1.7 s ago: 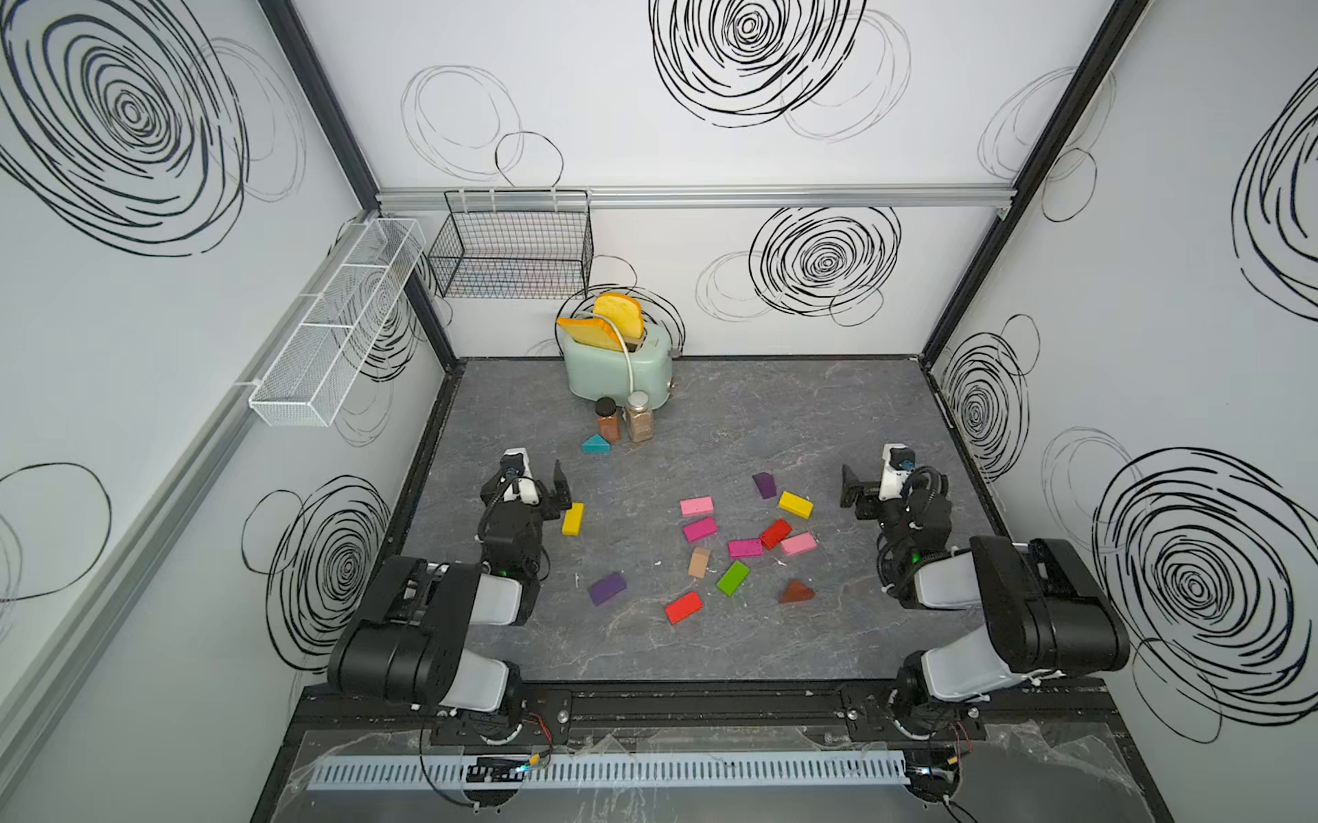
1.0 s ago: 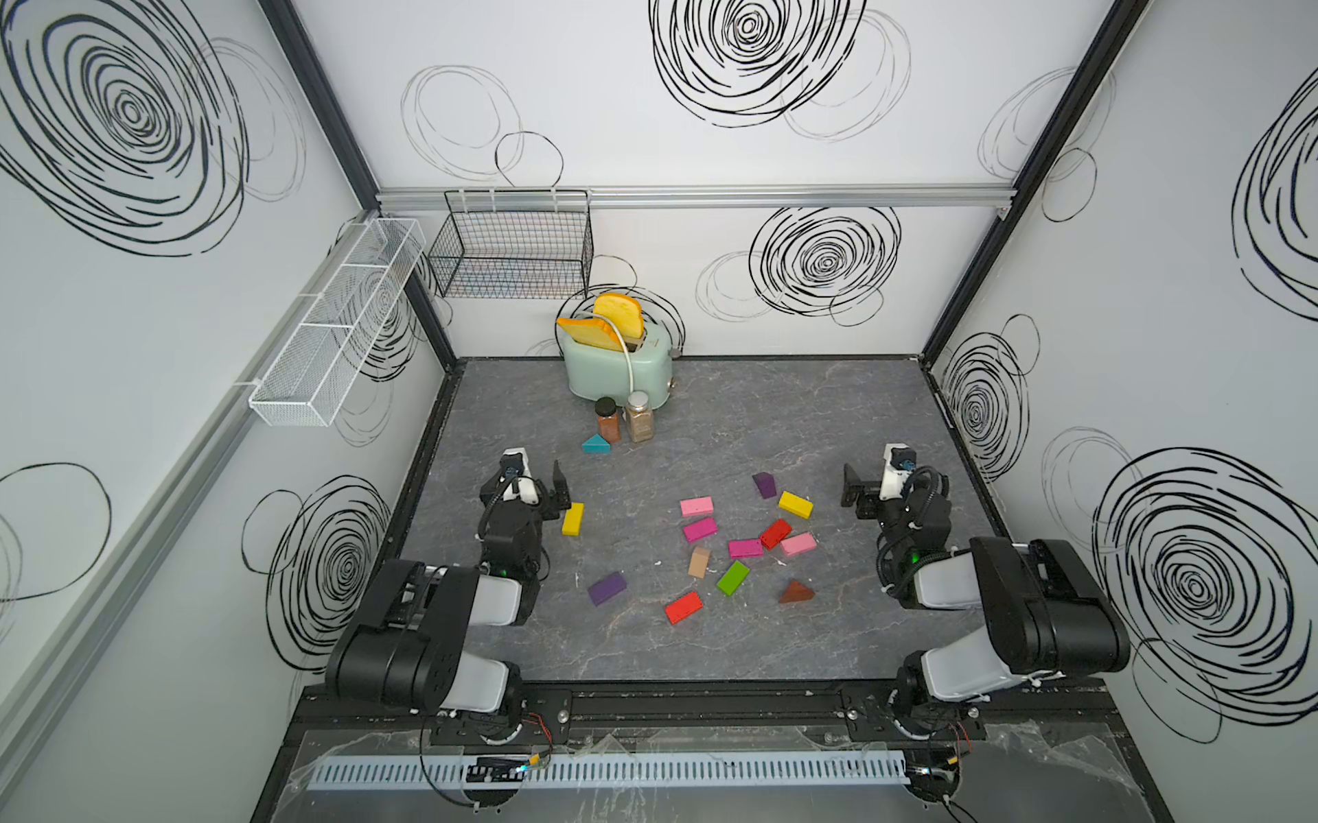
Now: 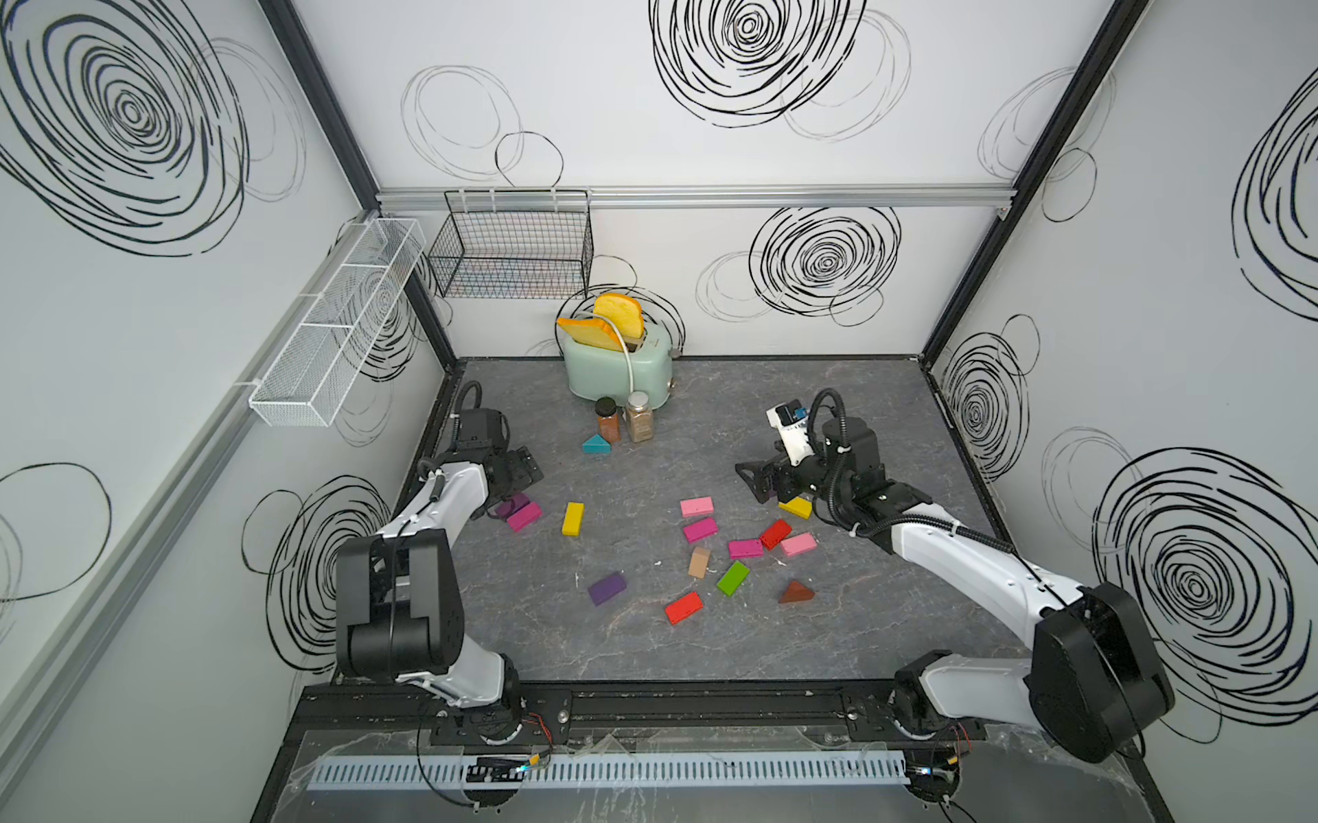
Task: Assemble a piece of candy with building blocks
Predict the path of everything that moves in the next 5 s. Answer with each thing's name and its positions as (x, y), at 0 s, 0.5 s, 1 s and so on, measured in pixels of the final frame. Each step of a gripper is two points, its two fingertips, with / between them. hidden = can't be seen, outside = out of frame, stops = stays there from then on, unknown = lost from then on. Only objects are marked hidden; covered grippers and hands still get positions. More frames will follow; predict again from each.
dark purple block: (513, 504) hidden hidden (550, 500) hidden hidden hidden hidden hidden hidden (589, 488)
left gripper: (494, 514)/(537, 481) (494, 516)/(532, 490) (513, 509)/(546, 492) (545, 498)/(577, 489) (580, 492)/(611, 490) (598, 493)/(619, 503) (616, 493)/(626, 516) (631, 492)/(633, 525) (636, 481)/(638, 514) (638, 504)/(643, 541) (630, 556)/(643, 589)
right gripper: (737, 467)/(762, 500) (733, 473)/(761, 506) (734, 474)/(763, 507) (738, 473)/(767, 506) (740, 473)/(771, 506) (743, 473)/(773, 508) (745, 473)/(775, 509) (748, 473)/(776, 510) (748, 473)/(776, 510) (750, 475)/(781, 514) (748, 489)/(781, 528)

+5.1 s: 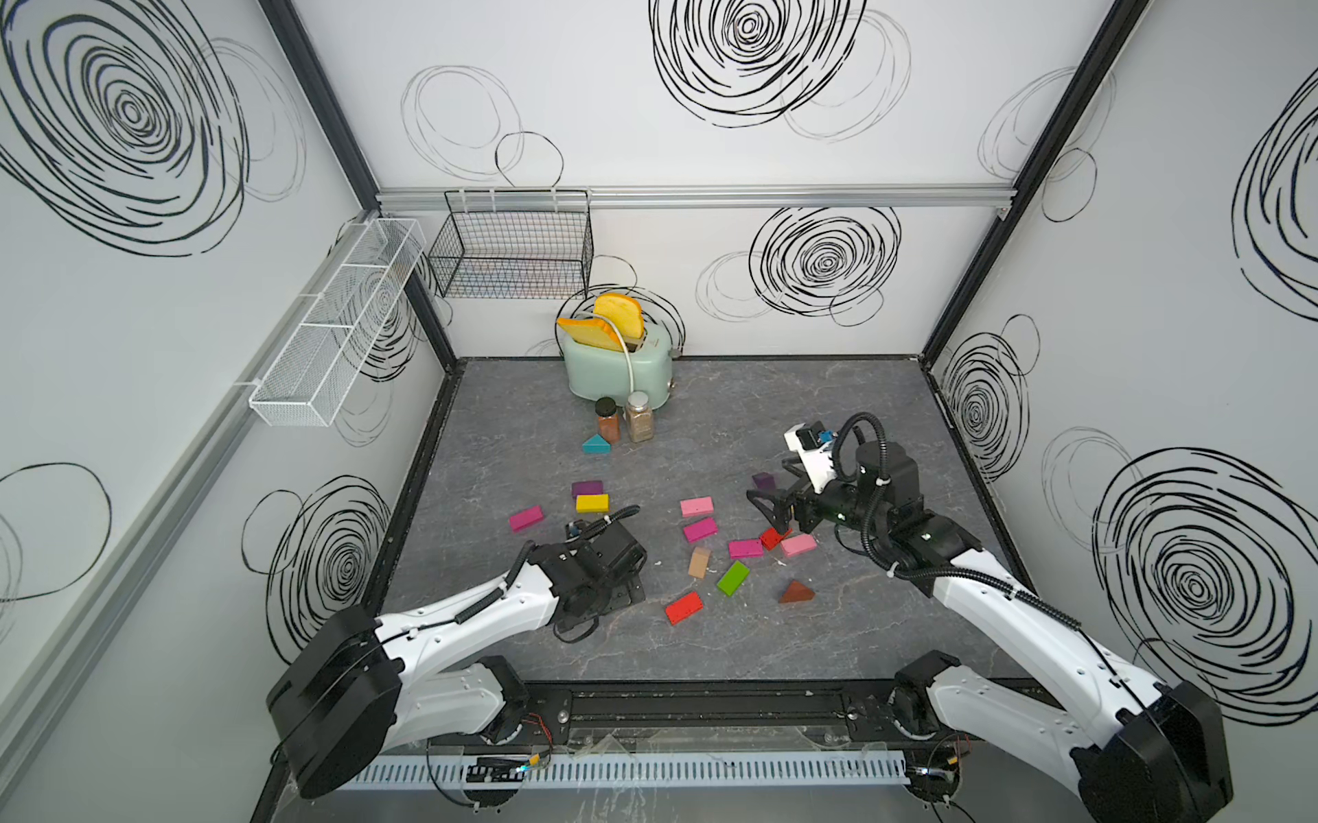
left gripper: (628, 566)/(643, 599) (628, 563)/(640, 591) (633, 555)/(643, 579) (645, 537)/(653, 560) (655, 502)/(660, 525) (659, 464)/(661, 487) (643, 467)/(646, 490) (601, 477)/(607, 502) (560, 488)/(568, 514) (545, 488)/(554, 515) (570, 496)/(576, 522)
right gripper: (748, 492)/(781, 531) (748, 492)/(781, 531) (748, 492)/(781, 531) (748, 492)/(781, 531) (747, 492)/(779, 530) (744, 492)/(776, 528) (737, 495)/(769, 529) (726, 503)/(755, 534) (715, 511)/(742, 540) stops

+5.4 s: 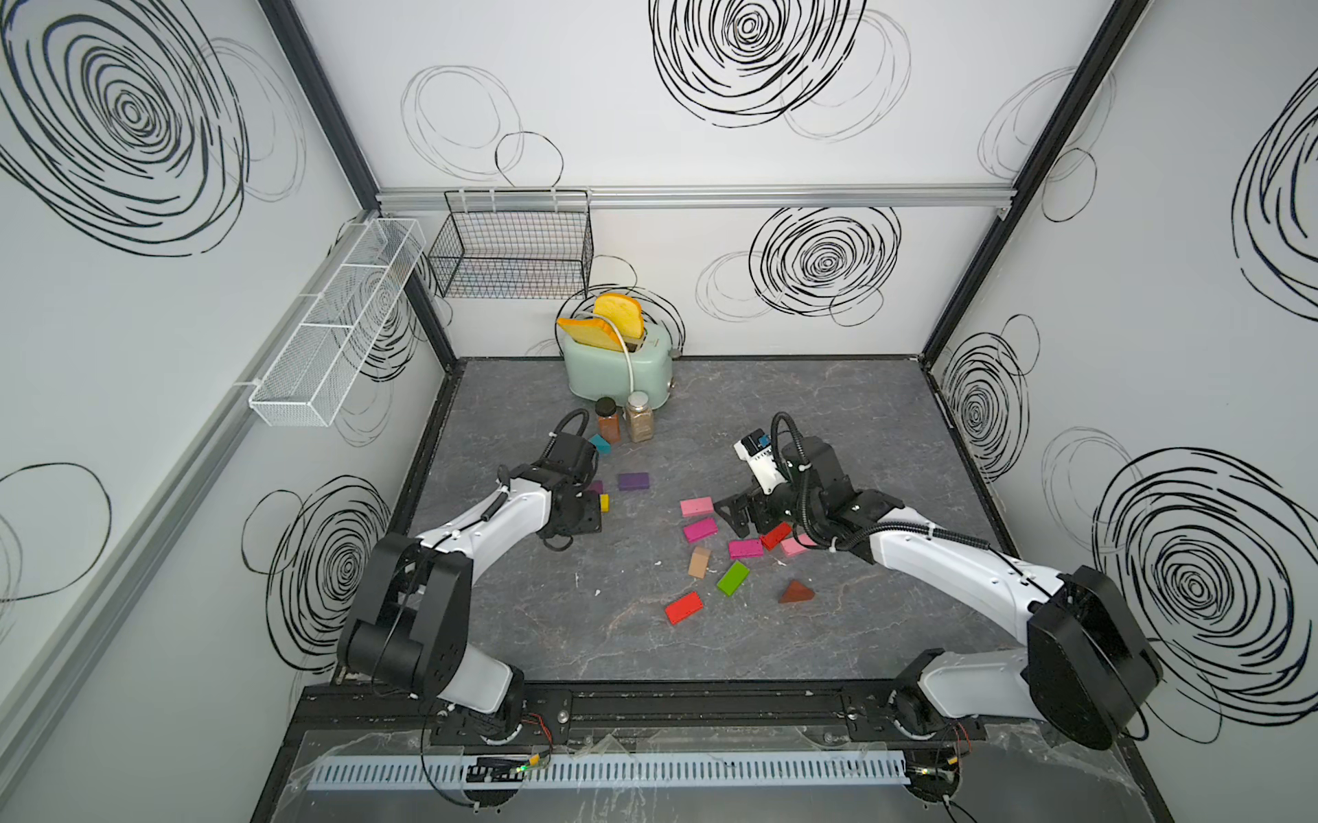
light pink block: (696, 506) (696, 506) (696, 506) (696, 506) hidden hidden hidden hidden hidden (632, 504) (632, 504)
left gripper: (597, 504)/(599, 529) (607, 502)/(609, 528) (616, 501)/(618, 527) (629, 502)/(631, 534) (628, 511)/(635, 545) (621, 514)/(631, 546) stops
right gripper: (715, 506)/(741, 537) (715, 504)/(741, 535) (715, 503)/(741, 534) (711, 508)/(734, 538) (684, 510)/(699, 540) (673, 501)/(682, 528) (655, 499)/(662, 524) (625, 503)/(631, 528) (619, 498)/(625, 523) (637, 505)/(645, 536) (661, 515)/(672, 548)

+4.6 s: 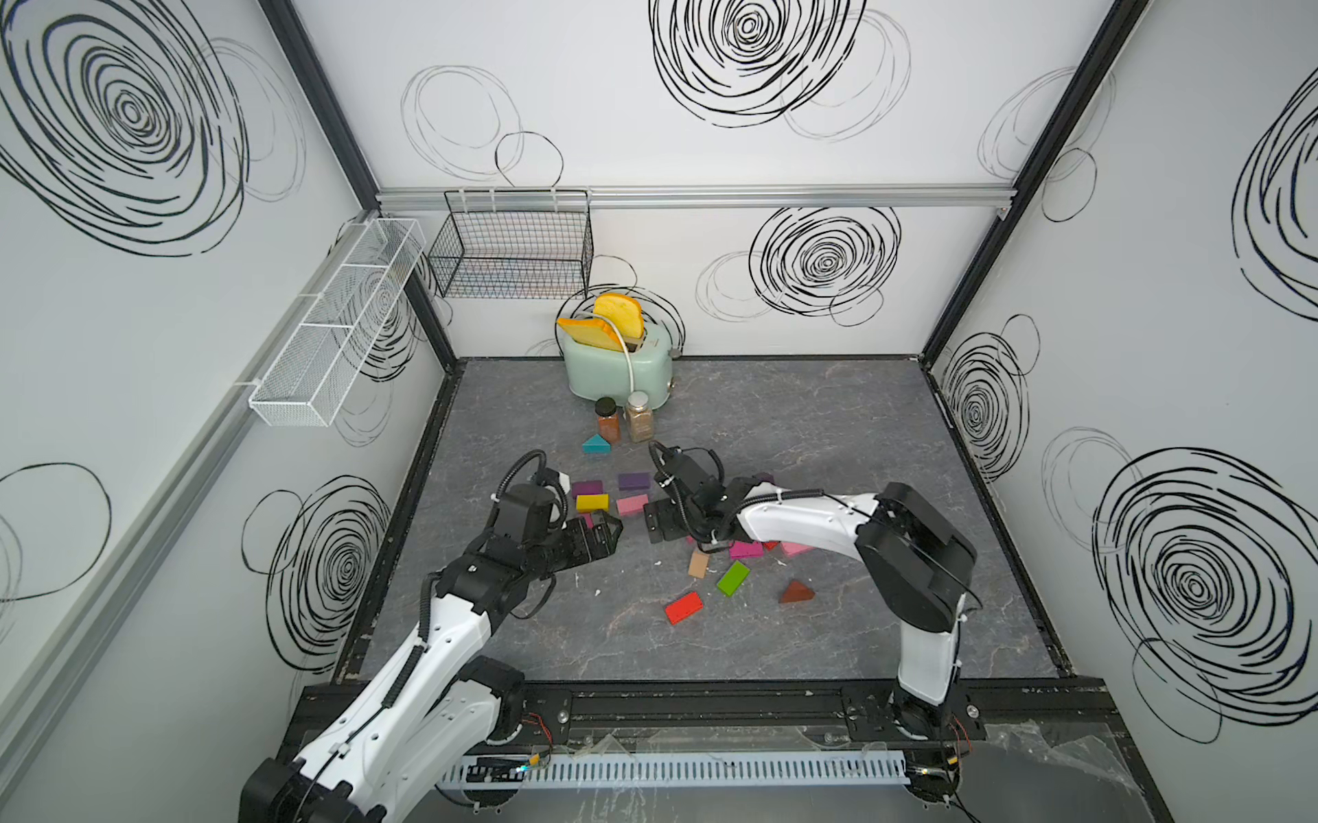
left gripper: (612, 516)/(618, 547) (616, 518)/(624, 550) (612, 514)/(620, 546) (591, 510)/(601, 541) (585, 512)/(597, 541) (587, 511)/(599, 540) (622, 521)/(633, 554) (648, 526)/(657, 560) (656, 514)/(666, 548) (660, 502)/(671, 533) (660, 497)/(671, 528)
right gripper: (645, 508)/(653, 541) (667, 517)/(679, 550) (669, 524)/(682, 556) (637, 532)/(647, 563) (620, 520)/(630, 549) (619, 514)/(627, 545) (636, 451)/(647, 479) (641, 437)/(655, 462) (633, 448)/(648, 472) stops

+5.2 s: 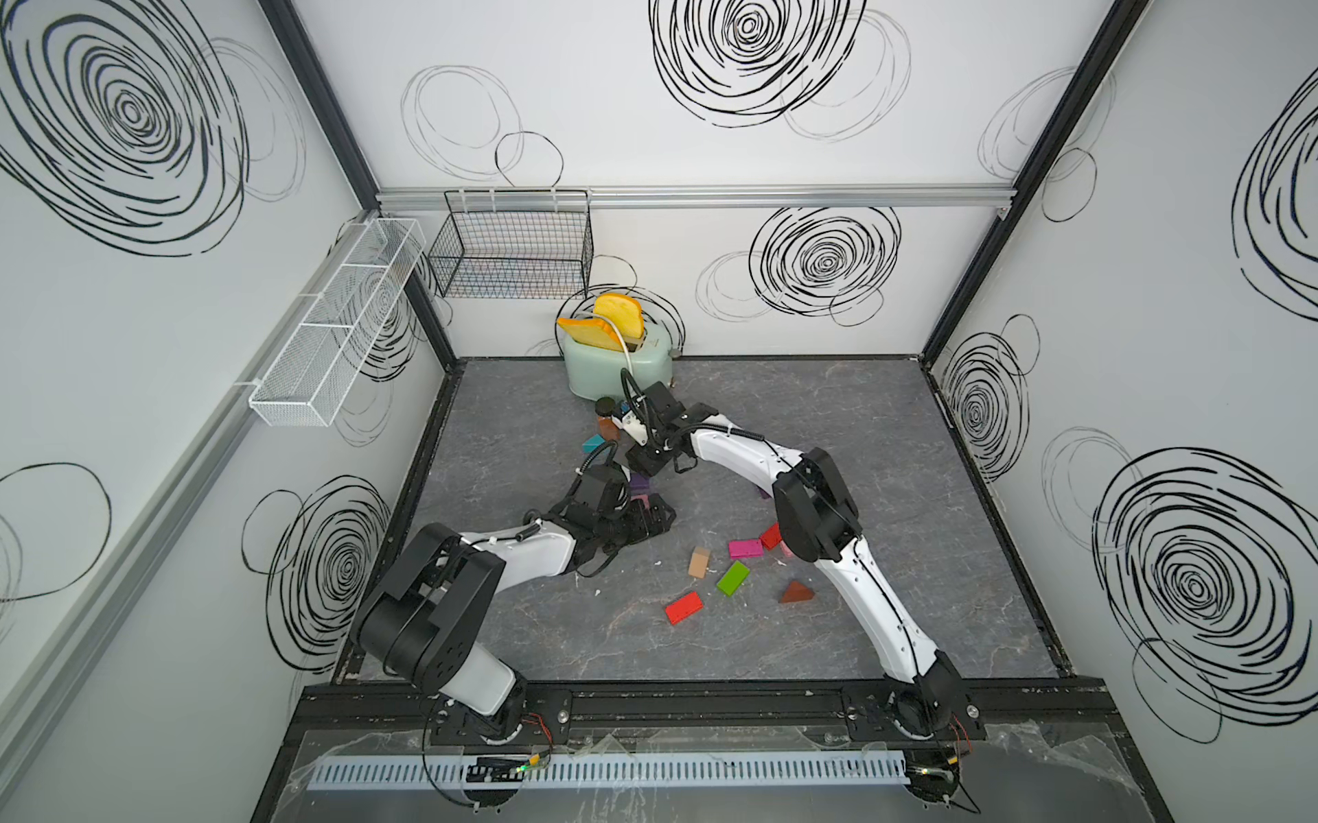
left gripper: (659, 496)/(671, 527) (657, 492)/(669, 525) (653, 490)/(665, 521) (643, 484)/(655, 514) (589, 471)/(606, 498) (585, 480)/(602, 508) (595, 491)/(610, 517) stops
right gripper: (628, 457)/(645, 477) (632, 461)/(649, 481) (634, 463)/(651, 486) (640, 465)/(659, 488) (658, 449)/(677, 473) (628, 437)/(647, 458) (606, 453)/(626, 472) (596, 463)/(618, 482) stops

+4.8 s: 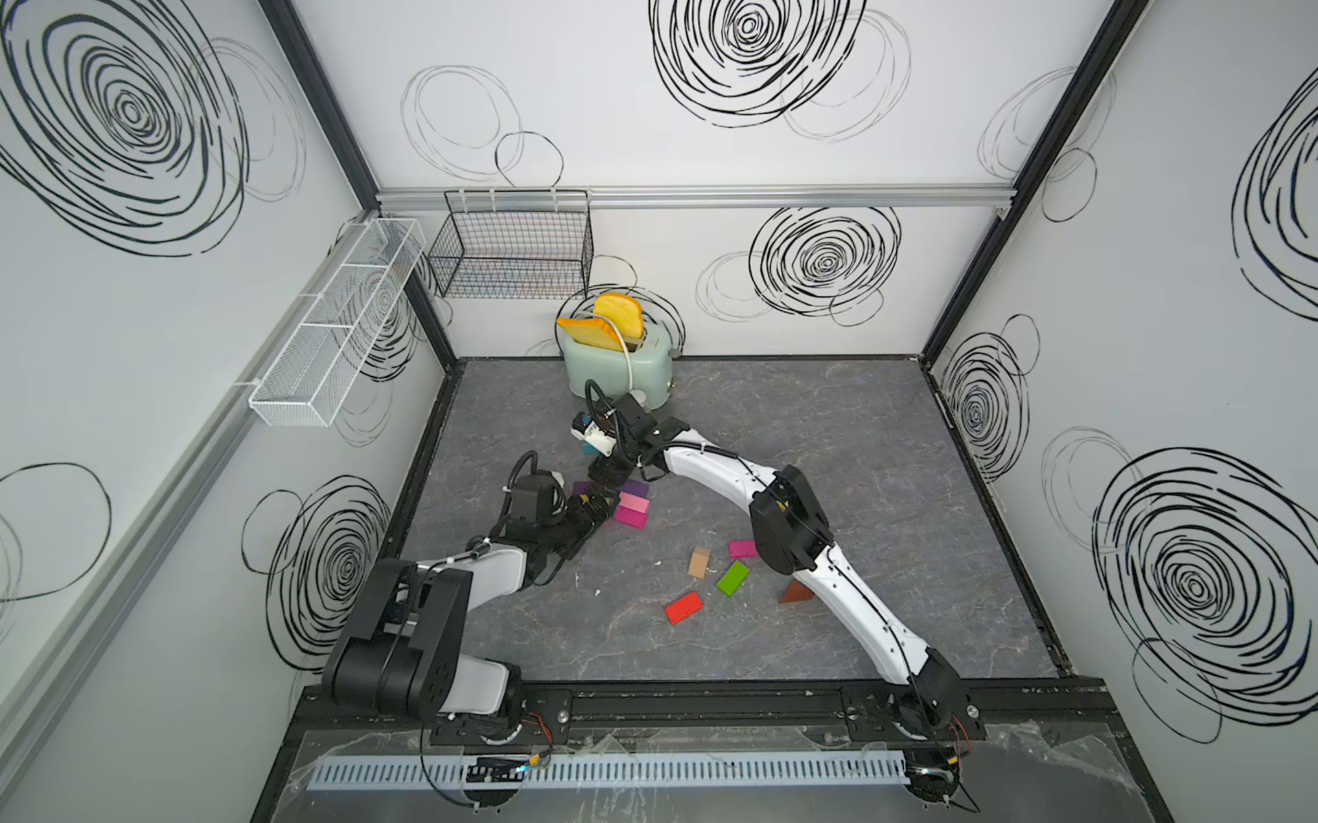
left gripper: (597, 490)/(614, 512) (597, 486)/(614, 508) (582, 485)/(600, 506) (566, 484)/(587, 504) (553, 483)/(576, 501) (546, 479)/(570, 495) (539, 476)/(565, 489) (529, 468)/(557, 474) (537, 454)/(565, 454) (555, 446)/(582, 444) (563, 449)/(590, 446)
right gripper: (589, 469)/(612, 488) (591, 463)/(612, 481) (602, 463)/(623, 481) (613, 463)/(635, 481) (622, 463)/(645, 482) (622, 466)/(645, 486) (622, 469)/(645, 489) (651, 466)/(673, 492) (673, 471)/(695, 500) (683, 470)/(704, 497) (687, 468)/(707, 496)

